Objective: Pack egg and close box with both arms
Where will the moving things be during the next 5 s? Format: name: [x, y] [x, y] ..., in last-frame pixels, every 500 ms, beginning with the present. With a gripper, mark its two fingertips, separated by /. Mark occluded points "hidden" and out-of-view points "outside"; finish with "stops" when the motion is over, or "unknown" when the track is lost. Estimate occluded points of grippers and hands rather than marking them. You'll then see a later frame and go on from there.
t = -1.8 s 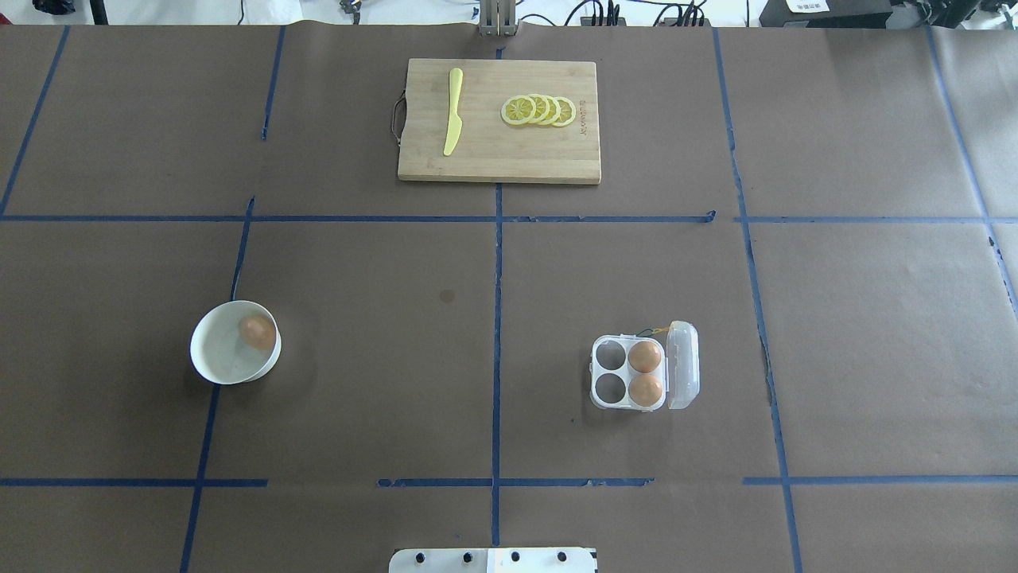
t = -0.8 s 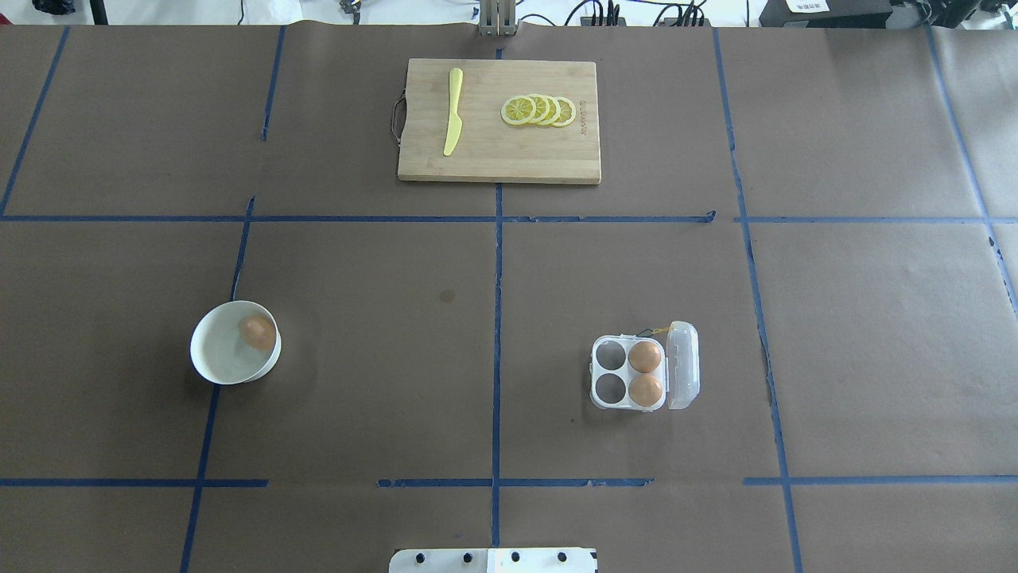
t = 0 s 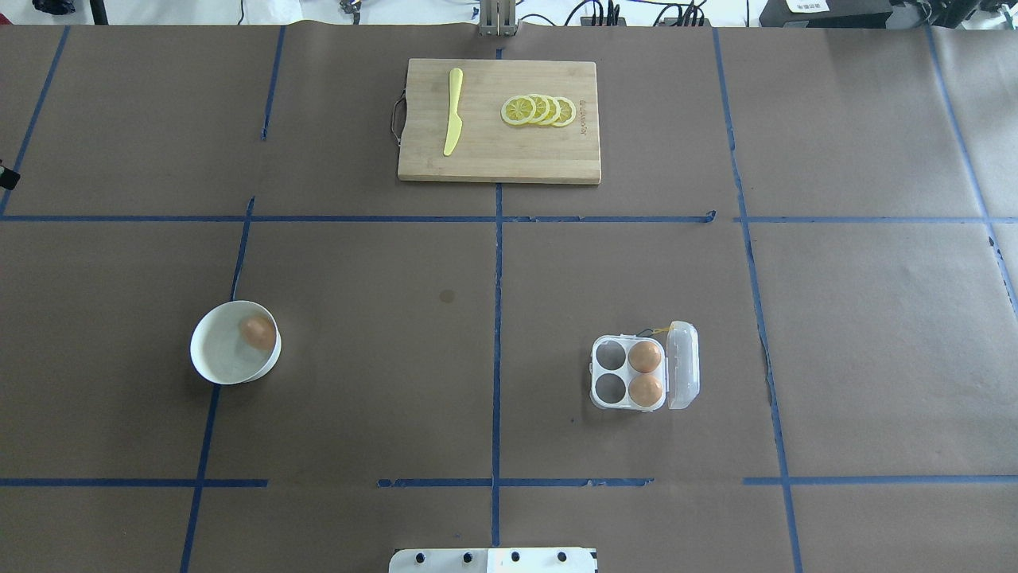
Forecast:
robot's left gripper: outside/[44, 158] [41, 78]/[92, 98] [90, 93]/[133, 119] [176, 184]/[226, 192] [199, 291]/[244, 281] [226, 325]/[263, 314] [233, 330]/[270, 318] [235, 339]/[271, 328] [235, 343]/[272, 333] stops

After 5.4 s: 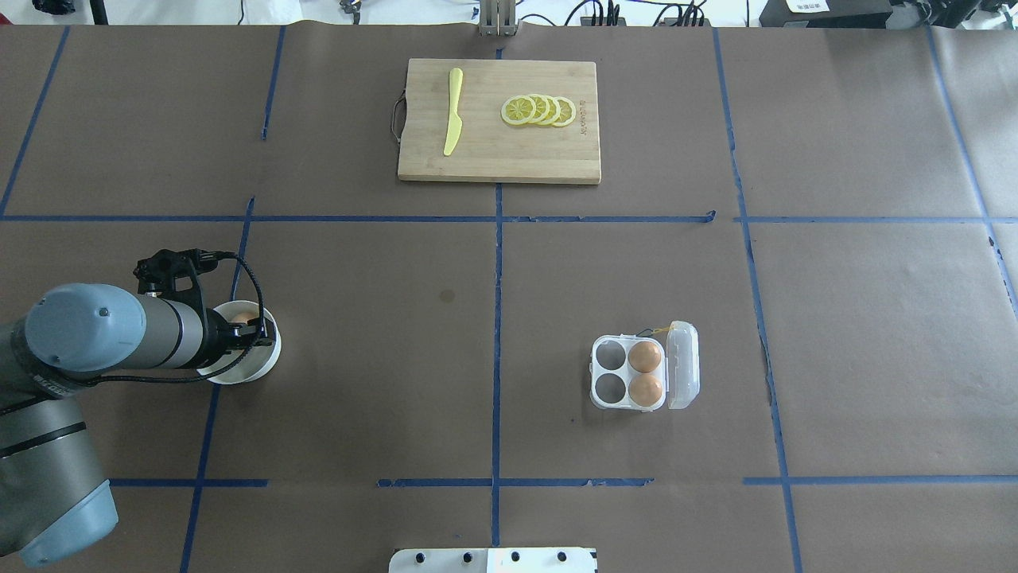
brown egg: [248, 326] [250, 326] [250, 326] [250, 325] [253, 314] [273, 280] [364, 236] [496, 261] [563, 307] [588, 336] [604, 354]
robot's left gripper: [234, 345]/[271, 338] [230, 337]/[270, 330] [230, 334]/[270, 328] [237, 331]/[267, 327] [239, 320]/[269, 318] [253, 278]/[283, 284] [362, 226]/[386, 245] [490, 240]/[513, 263] [567, 310]/[591, 334] [606, 327]/[630, 351] [613, 335]/[636, 359]

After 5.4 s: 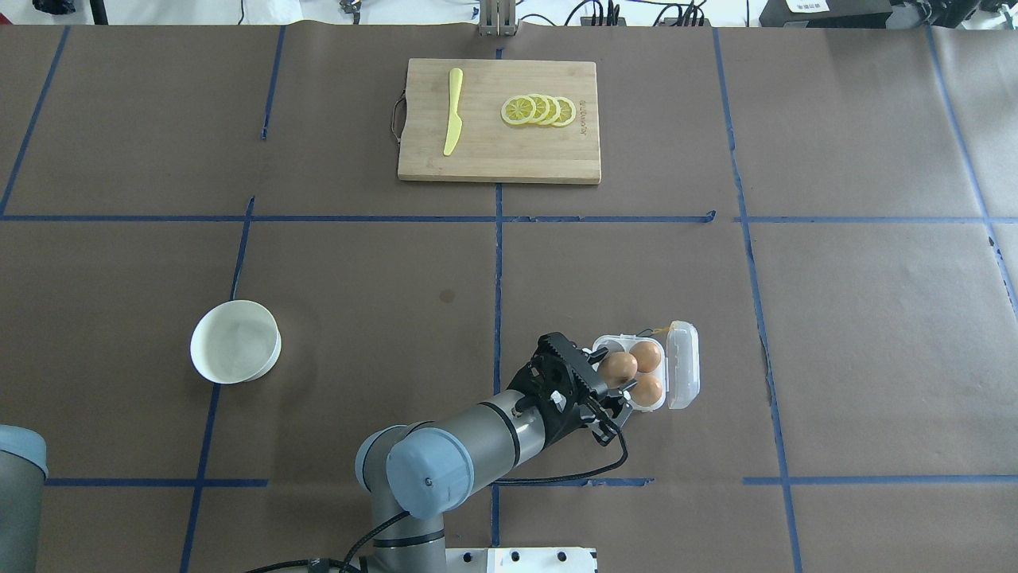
brown egg: [617, 368] [615, 380] stops
robot's left gripper: [614, 353]/[637, 379] [605, 349]/[649, 401] [610, 344]/[654, 399] [539, 269]/[583, 319] [361, 164]/[415, 204] [121, 76]/[183, 122] outside outside outside outside outside
robot's right gripper: outside outside outside outside outside outside outside outside outside [985, 233]/[1011, 229] [843, 284]/[843, 284]

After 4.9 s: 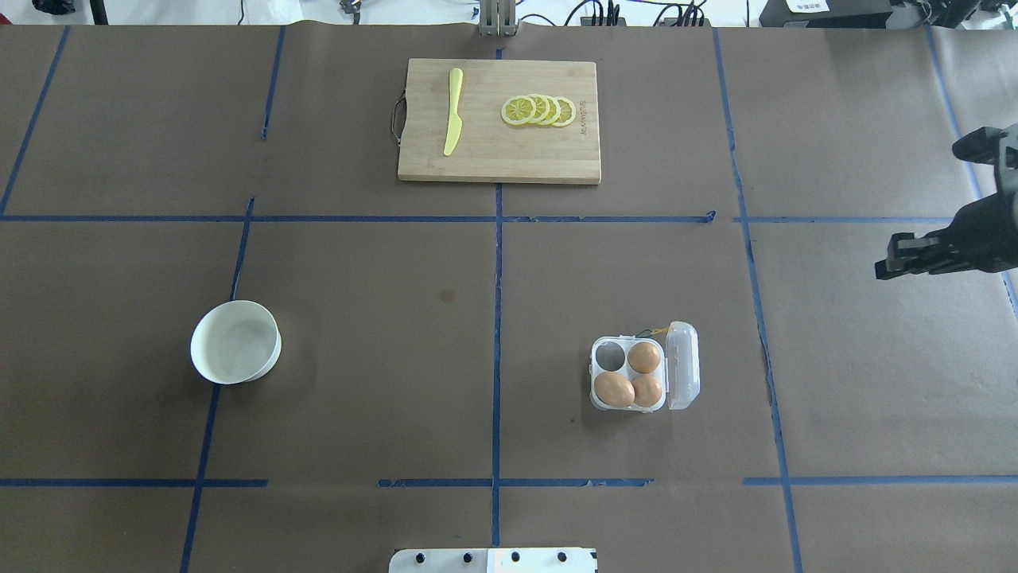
robot's right gripper: [889, 269]/[889, 269] [738, 312]/[738, 312] [683, 337]/[683, 337] [681, 338]/[681, 338] [705, 301]/[740, 305] [823, 253]/[886, 247] outside outside outside outside outside

